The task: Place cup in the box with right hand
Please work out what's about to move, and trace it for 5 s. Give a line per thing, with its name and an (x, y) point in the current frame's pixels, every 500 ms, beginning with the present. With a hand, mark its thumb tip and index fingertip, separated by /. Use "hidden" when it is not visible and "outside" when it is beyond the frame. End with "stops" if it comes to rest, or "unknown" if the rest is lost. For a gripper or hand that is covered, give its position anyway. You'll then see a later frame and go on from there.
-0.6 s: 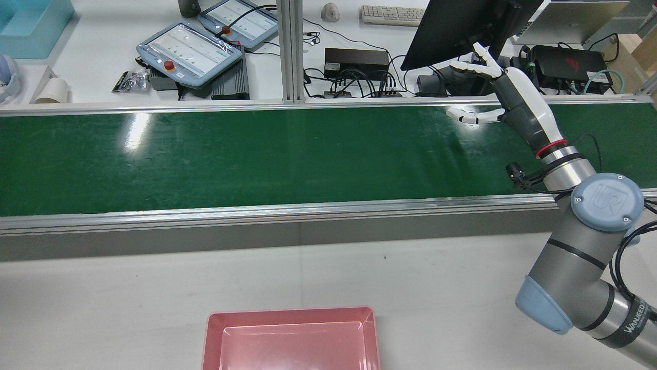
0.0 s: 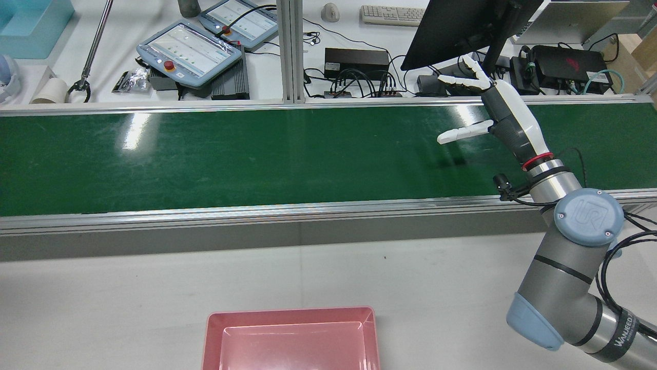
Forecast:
light blue plastic cup: hidden hidden (17, 135) (59, 133) (113, 130) (172, 129) (230, 127) (284, 126) (339, 125) (389, 123) (421, 128)
right five-fingered robot hand: (439, 140)/(439, 77) (435, 137)/(436, 78) (430, 135)/(433, 79) (429, 129)/(433, 79) (426, 129)/(431, 81) (422, 137)/(426, 87) (421, 141)/(424, 90) (420, 145)/(421, 93) (419, 141)/(421, 96) (414, 146)/(418, 97) (412, 154)/(414, 107)

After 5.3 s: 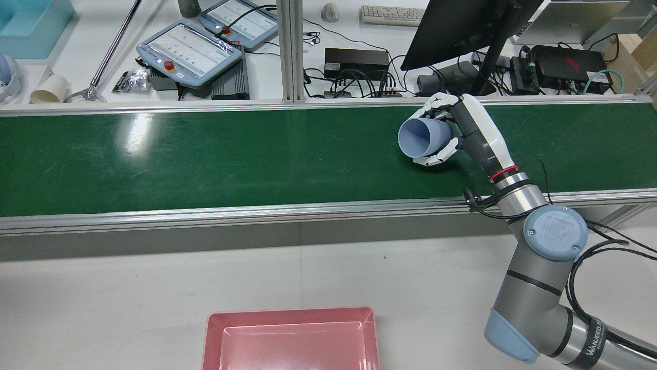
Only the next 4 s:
light blue plastic cup: (424, 137) (425, 99) (373, 157) (326, 231) (285, 302) (247, 368) hidden (263, 369) (265, 369)
right five-fingered robot hand: (415, 160)/(409, 119) (410, 129)/(414, 75) (357, 189)/(348, 138) (331, 254)/(305, 197) (316, 314)/(274, 245) (305, 360)/(248, 285) (355, 223)/(309, 207) (457, 123)/(452, 71) (555, 87)/(563, 36)

